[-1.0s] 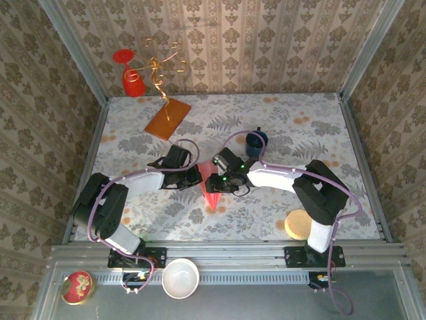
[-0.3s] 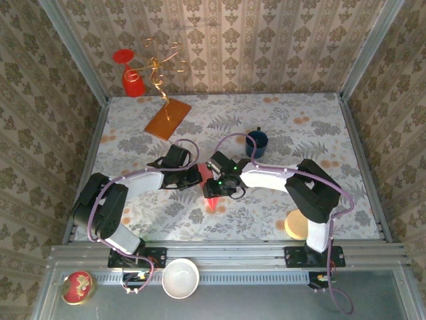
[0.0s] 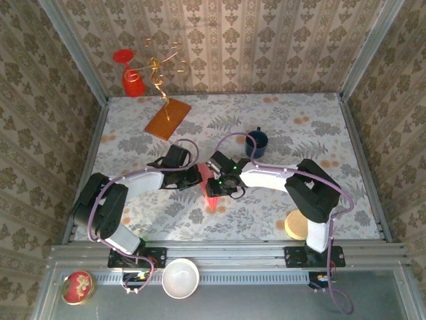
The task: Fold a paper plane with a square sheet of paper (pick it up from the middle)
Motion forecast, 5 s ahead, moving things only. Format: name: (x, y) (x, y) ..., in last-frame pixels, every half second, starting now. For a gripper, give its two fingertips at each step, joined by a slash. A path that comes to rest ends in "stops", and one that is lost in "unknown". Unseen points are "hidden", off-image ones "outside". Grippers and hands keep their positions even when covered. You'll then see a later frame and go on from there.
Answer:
pink folded paper plane: (208, 184) (209, 181) (212, 173) (216, 153) (216, 151) (216, 147) (220, 143) (221, 138) stops
robot's left gripper: (201, 180)/(201, 180) (190, 177)/(195, 174) (171, 182)/(182, 176) (168, 184)/(179, 177) (168, 184)/(179, 177) (167, 185)/(180, 177) (166, 185)/(180, 177) (166, 185)/(180, 177) (166, 185)/(180, 178) (166, 186)/(181, 178) (163, 178)/(178, 171)
robot's right gripper: (211, 192)/(217, 191) (212, 190)/(218, 189) (216, 178)/(218, 178) (219, 158)/(221, 158) (219, 157)/(223, 157) (221, 153)/(227, 152) (224, 149)/(226, 149) (223, 144)/(224, 144) (223, 147)/(228, 147) (222, 147)/(228, 146) (220, 140)/(229, 139)

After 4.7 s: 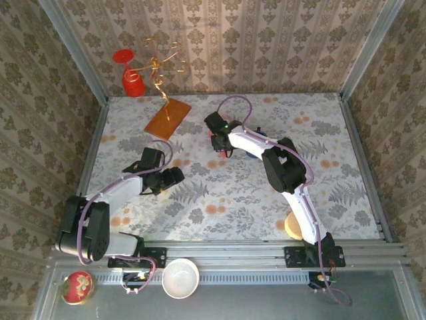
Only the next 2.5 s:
robot's left gripper: (166, 186)/(181, 178) (153, 170)/(171, 161) (115, 170)/(138, 160) (118, 165)/(142, 160) (125, 154)/(148, 152) (129, 151)/(152, 150)
robot's right gripper: (222, 145)/(228, 144) (222, 129)/(236, 128) (287, 146)/(313, 151) (303, 156)/(328, 163) (297, 148)/(321, 152) (288, 147)/(312, 149)

